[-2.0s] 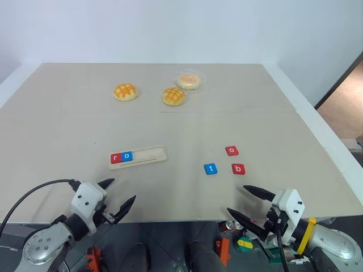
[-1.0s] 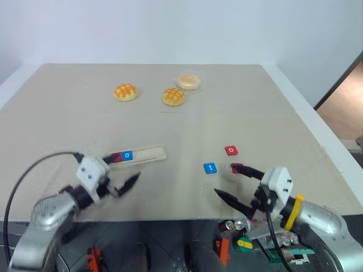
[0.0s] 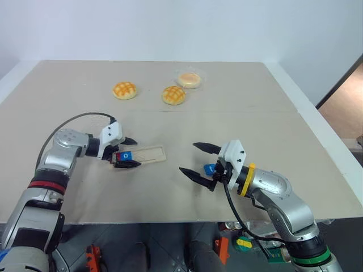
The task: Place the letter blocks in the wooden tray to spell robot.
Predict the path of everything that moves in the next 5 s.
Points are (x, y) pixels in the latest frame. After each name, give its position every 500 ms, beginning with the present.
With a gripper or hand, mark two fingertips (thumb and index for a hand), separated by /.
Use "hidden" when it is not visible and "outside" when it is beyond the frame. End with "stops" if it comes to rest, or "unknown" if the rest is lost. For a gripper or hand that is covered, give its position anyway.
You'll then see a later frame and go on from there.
wooden tray: (138, 157) (138, 157) (134, 156) (136, 159) (170, 169) stops
red letter r block: (116, 158) (115, 158) (112, 157) (114, 159) (147, 167) (151, 167) (151, 167) hidden hidden hidden hidden
blue letter o block: (126, 156) (126, 156) (123, 155) (125, 158) (158, 167) (162, 167) stops
red letter b block: hidden hidden hidden hidden hidden hidden hidden hidden (238, 169) (235, 170) (230, 175)
left gripper: (137, 143)/(141, 164) (136, 147)/(139, 166) (133, 147)/(136, 165) (135, 149)/(137, 168) (168, 158)/(169, 179) (171, 159)/(172, 179) (173, 159)/(176, 181) (178, 159)/(182, 185) (182, 160)/(189, 189) stops
right gripper: (192, 144)/(179, 167) (194, 149)/(181, 173) (194, 150)/(181, 173) (194, 149)/(181, 173) (196, 146)/(183, 169) (198, 147)/(184, 170) (204, 149)/(192, 172) (218, 153)/(208, 175) (231, 156)/(225, 177) (233, 163)/(228, 183) (227, 168)/(218, 185)
human hand: outside outside outside outside outside outside outside outside (1, 188)/(11, 197) (0, 193)/(6, 202) outside

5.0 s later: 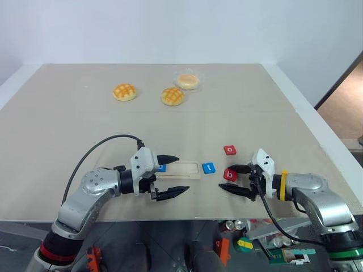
red letter b block: (230, 175) (228, 178) (194, 142) (180, 168) (176, 168) (173, 167) (175, 168) (170, 168) stops
left gripper: (180, 159)/(190, 187) (178, 158)/(189, 185) (146, 149)/(163, 167) (143, 161)/(161, 181) (144, 161)/(161, 181) (144, 161)/(161, 181) (155, 167)/(167, 194) (166, 168)/(175, 199) (168, 168)/(177, 198) (165, 165)/(177, 193) (164, 162)/(178, 187)
right gripper: (227, 168)/(218, 185) (227, 173)/(221, 181) (192, 137)/(187, 147) (176, 162)/(175, 173) (173, 159)/(171, 175) (170, 154)/(168, 176) (209, 129)/(197, 144) (225, 136)/(216, 152) (230, 134)/(219, 149) (227, 136)/(212, 143) (230, 144)/(218, 147)

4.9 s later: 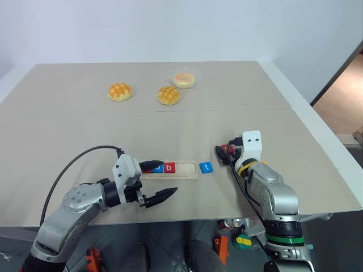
red letter o block: (227, 149) (233, 154) (229, 167) (228, 171) (229, 171) (230, 172) (231, 173) (230, 175) (222, 174) (207, 171) (193, 168)
left gripper: (164, 162)/(178, 188) (164, 161)/(179, 187) (165, 161)/(179, 188) (168, 162)/(181, 189) (170, 163)/(182, 190) (169, 164)/(181, 191) (169, 164)/(181, 192) (170, 164)/(181, 192) (168, 163)/(180, 190) (164, 161)/(177, 185) (159, 158)/(174, 181)
right gripper: (229, 143)/(216, 146) (235, 145)/(224, 151) (234, 158)/(221, 164) (244, 145)/(223, 151) (239, 145)/(224, 158) (223, 162)/(221, 185) (227, 165)/(222, 184) (230, 169)/(224, 182) (224, 169)/(218, 179) (208, 165)/(204, 176) (192, 162)/(190, 174)

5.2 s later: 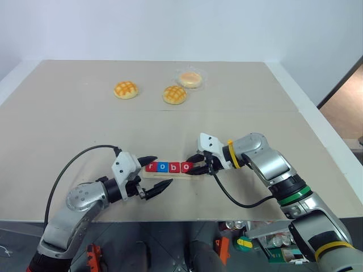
left gripper: (158, 158)/(173, 179) (160, 160)/(174, 183) (161, 161)/(175, 186) (163, 163)/(176, 189) (163, 163)/(176, 189) (164, 164)/(177, 191) (164, 165)/(177, 191) (164, 166)/(176, 193) (166, 168)/(177, 195) stops
right gripper: (186, 161)/(185, 173) (189, 146)/(185, 159) (192, 143)/(186, 153) (194, 163)/(192, 164) (191, 164)/(189, 167) (192, 166)/(190, 169) (190, 167)/(189, 170) (200, 147)/(193, 155) (213, 143)/(200, 158) (212, 152)/(203, 173) (207, 160)/(204, 179)

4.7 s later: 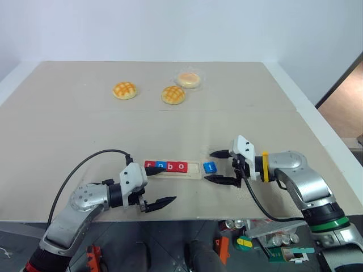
blue letter t block: (209, 167) (210, 171) (209, 175) (209, 176) (209, 159) (195, 166) stops
left gripper: (166, 169)/(177, 197) (166, 169)/(176, 197) (166, 169)/(177, 197) (167, 169)/(177, 197) (163, 164)/(176, 189) (161, 161)/(175, 184) (161, 160)/(175, 184) (161, 161)/(175, 185) stops
right gripper: (209, 155)/(204, 177) (206, 164)/(204, 180) (210, 169)/(208, 180) (210, 171)/(206, 182) (212, 154)/(208, 165) (196, 160)/(195, 171) (197, 161)/(195, 172) (201, 146)/(195, 160) (204, 151)/(199, 158) (202, 160)/(200, 162) (200, 162)/(199, 164)

